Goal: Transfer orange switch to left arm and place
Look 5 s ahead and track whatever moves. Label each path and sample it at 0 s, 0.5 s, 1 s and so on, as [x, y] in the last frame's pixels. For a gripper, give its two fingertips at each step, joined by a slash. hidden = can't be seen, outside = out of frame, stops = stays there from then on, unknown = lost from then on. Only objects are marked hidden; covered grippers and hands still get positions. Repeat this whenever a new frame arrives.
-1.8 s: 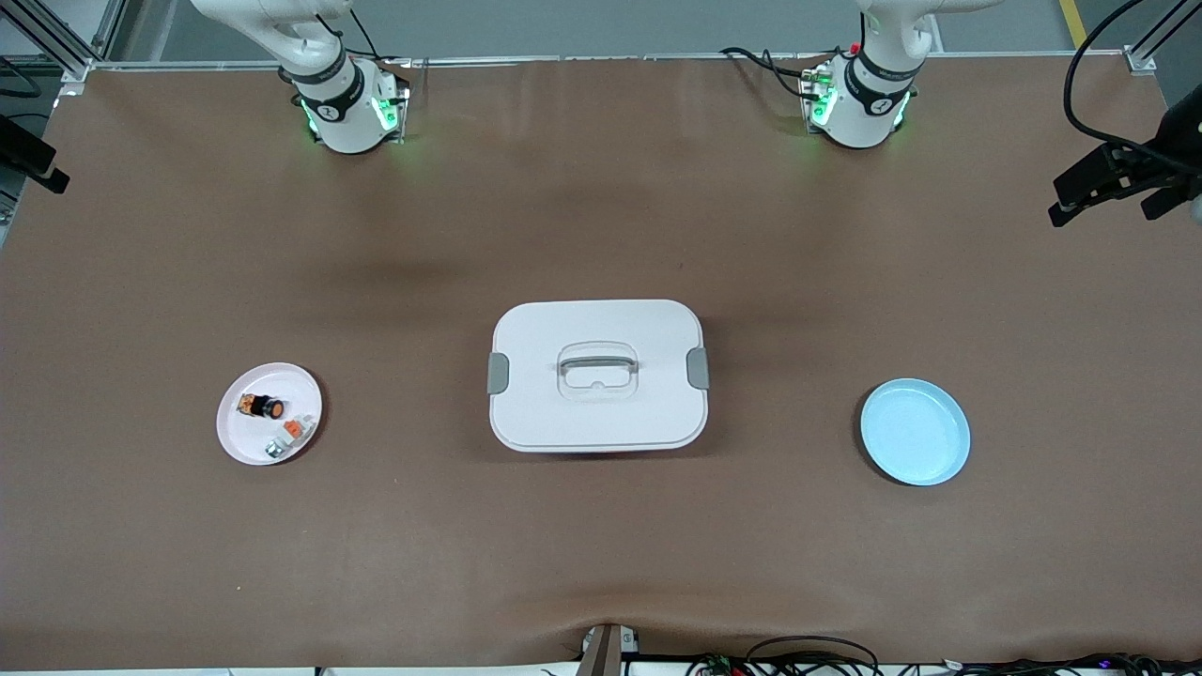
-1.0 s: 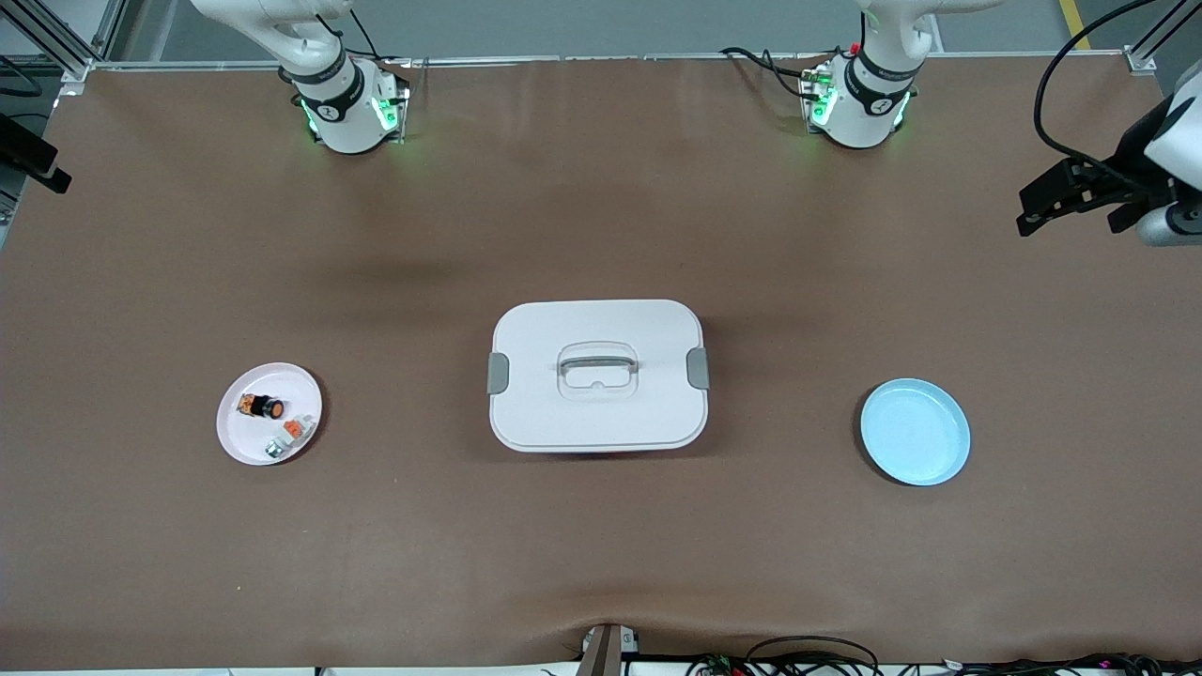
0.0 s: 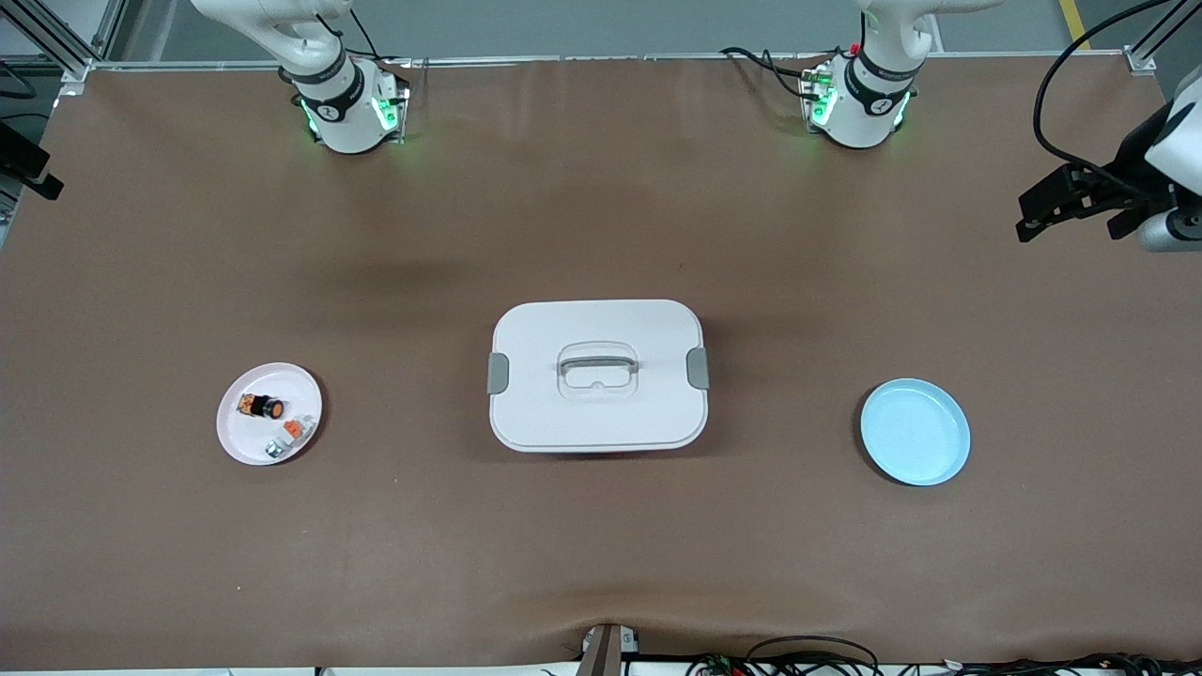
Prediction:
robot's left gripper: [1023, 235]/[1107, 232] [1012, 228]/[1097, 227] [1009, 229]/[1094, 228] [999, 228]/[1081, 229] [999, 228]/[1081, 230] [996, 229]/[1078, 231] [995, 229]/[1077, 231] [994, 229]/[1076, 231] [994, 231]/[1076, 232] [993, 231]/[1075, 233] [984, 231]/[1066, 234]
robot's right gripper: outside/[56, 193] outside/[72, 217] [47, 267]/[121, 277] [80, 327]/[147, 338] [131, 347]/[183, 361] [169, 372]/[217, 386] [190, 393]/[236, 405] [217, 401]/[262, 412] [225, 403]/[271, 411] stops

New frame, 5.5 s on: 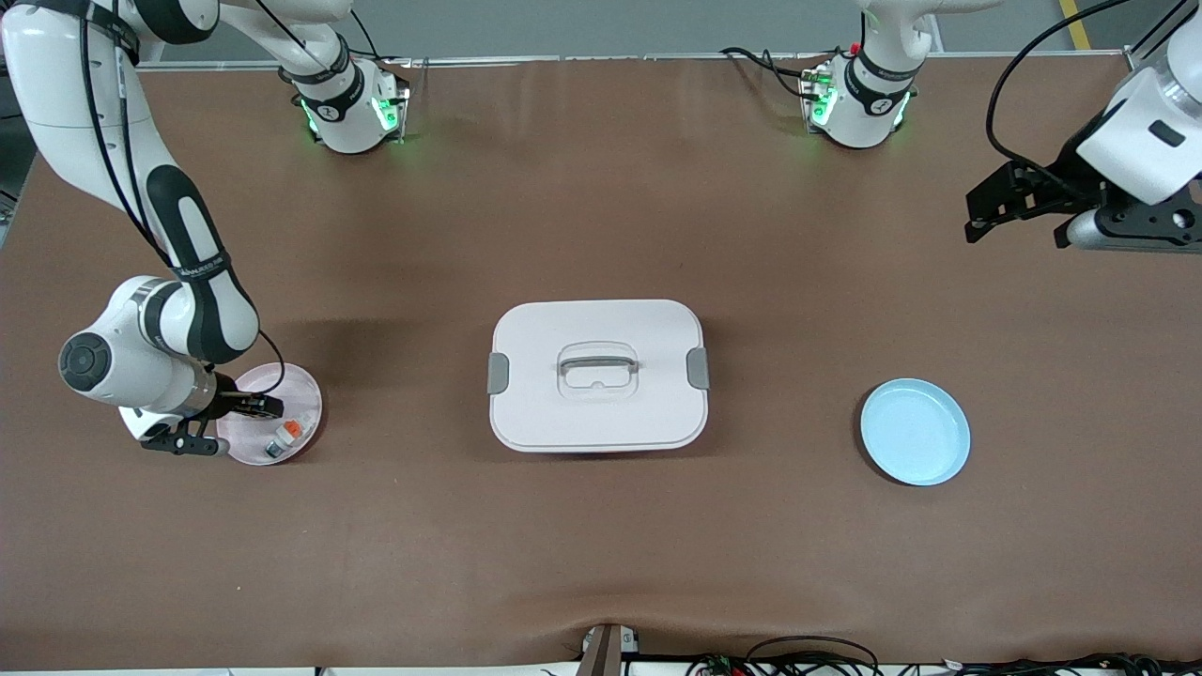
orange and black switch: [261, 406] [262, 397] [267, 389] [313, 356] [363, 342] [432, 333] [502, 323] [571, 314] [613, 303] [653, 291] [672, 287]
robot's left gripper: [970, 237]/[1052, 241] [943, 243]/[1024, 248] [943, 244]/[1023, 249] [937, 249]/[1016, 254] [935, 247]/[1014, 254] [1015, 258]/[1092, 254] [960, 244]/[1033, 248] [848, 237]/[912, 260] [764, 250]/[822, 285] [713, 245]/[763, 284] [669, 265]/[718, 300]
robot's right gripper: [241, 408]/[275, 411] [250, 398]/[282, 399] [252, 382]/[279, 394] [302, 343]/[330, 369] [355, 324]/[379, 360] [429, 309]/[448, 353] [488, 305]/[498, 357] [572, 296]/[574, 351] [619, 282]/[615, 339] [659, 266]/[654, 323] [676, 261]/[673, 317]

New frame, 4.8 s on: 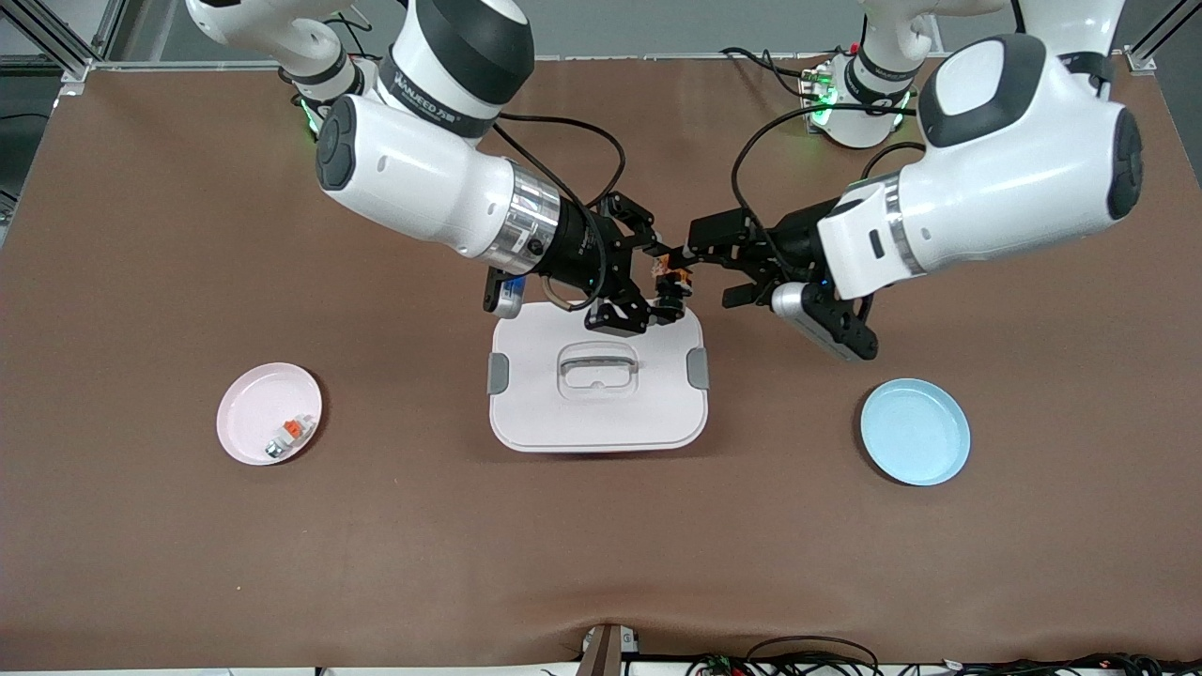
orange and black switch: [672, 287] [672, 287] [672, 287] [671, 287] [676, 293] [714, 311] [847, 350] [917, 380] [912, 394] [904, 408] [900, 421]
robot's left gripper: [672, 261]/[722, 297] [669, 266]/[716, 299] [661, 272]/[701, 298] [658, 279]/[677, 290] [663, 282]/[681, 293] [701, 300]/[722, 307] [829, 342]/[851, 343] [902, 375]/[923, 372] [895, 393]/[913, 387] [894, 416]/[912, 410] [900, 427]/[917, 422]
robot's right gripper: [674, 261]/[671, 317] [676, 261]/[672, 317] [676, 261]/[672, 317] [677, 265]/[673, 321] [678, 262]/[673, 325] [676, 257]/[669, 332] [623, 253]/[647, 312] [462, 270]/[515, 304] [369, 307]/[433, 323] [269, 332]/[340, 339] [165, 337]/[240, 338]

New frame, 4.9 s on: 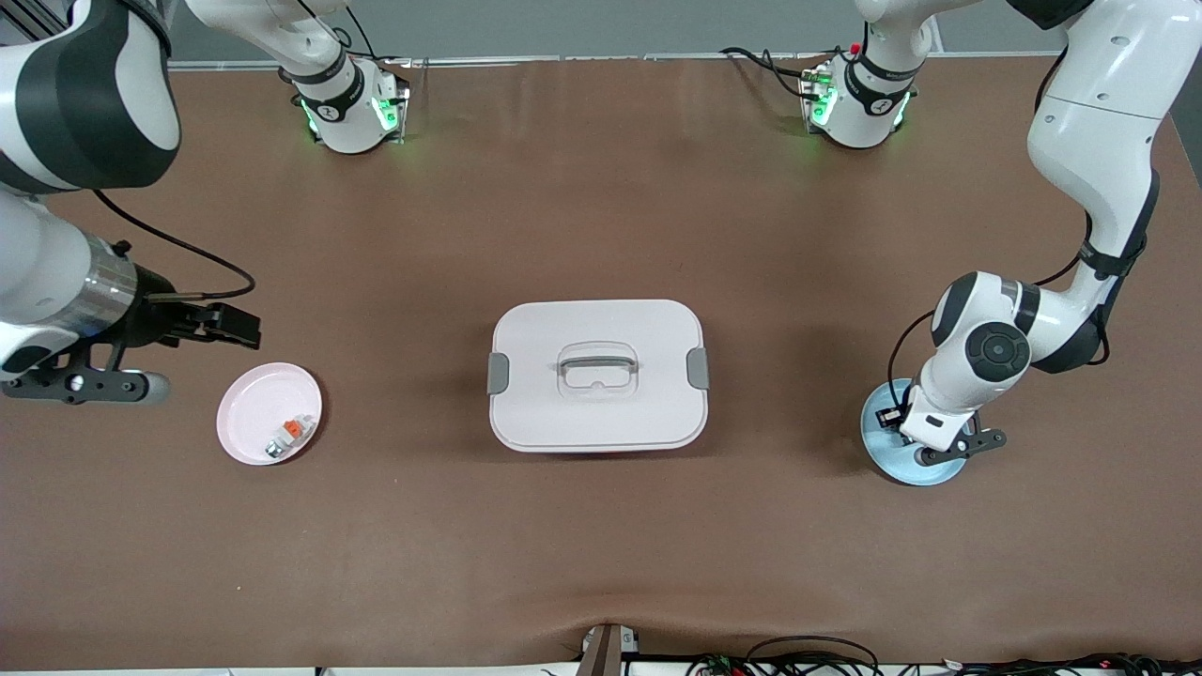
robot's left gripper: [895, 426]/[913, 421] [903, 436]/[936, 426] [968, 428]/[1030, 406] [1033, 379]/[1106, 351] [1028, 322]/[1108, 299] [1046, 278]/[1131, 266] [1051, 242]/[1136, 231] [1032, 233]/[1117, 225] [1042, 224]/[1128, 217] stops
robot's right gripper: [179, 338]/[253, 340] [115, 337]/[191, 336] [84, 321]/[159, 323] [63, 312]/[138, 316] [7, 287]/[83, 297] outside/[41, 260] outside/[77, 248] [16, 238]/[93, 245] [18, 236]/[95, 243] [17, 236]/[93, 243] [25, 233]/[104, 238]

